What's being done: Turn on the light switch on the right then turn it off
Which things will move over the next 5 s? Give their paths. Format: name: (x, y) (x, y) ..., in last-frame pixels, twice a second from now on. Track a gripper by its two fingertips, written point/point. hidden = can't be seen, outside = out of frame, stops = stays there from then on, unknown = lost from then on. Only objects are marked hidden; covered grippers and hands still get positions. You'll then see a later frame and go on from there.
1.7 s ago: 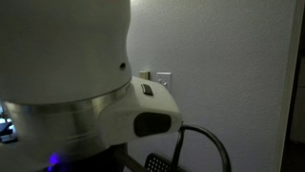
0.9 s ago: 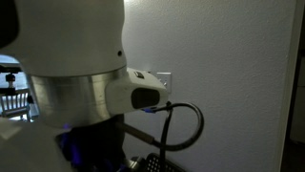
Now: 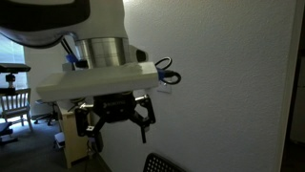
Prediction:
gripper: (143, 141)/(103, 150) (145, 126)/(110, 139) (149, 117)/(120, 132) (146, 102)/(131, 119) (145, 101)/(131, 117) (143, 108)/(129, 124) (148, 108)/(136, 123) (151, 102)/(143, 117) (157, 97)/(151, 110) (162, 88)/(157, 101) (166, 89)/(161, 101)

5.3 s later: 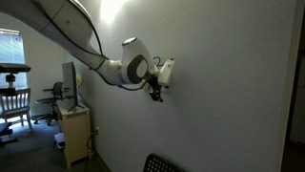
gripper: (166, 88)/(162, 101) (165, 88)/(160, 101) (164, 88)/(159, 101) (164, 84)/(161, 96) (164, 84)/(161, 96) (164, 84)/(160, 96) (163, 79)/(158, 91) (163, 72)/(158, 85) (165, 76)/(159, 88) stops

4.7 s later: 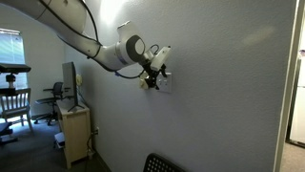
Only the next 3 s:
gripper: (165, 77)/(158, 89) (165, 77)/(158, 89) (165, 79)/(158, 90) (165, 84)/(158, 96) (165, 84)/(157, 96) (161, 85)/(153, 95) (154, 87)/(144, 97)

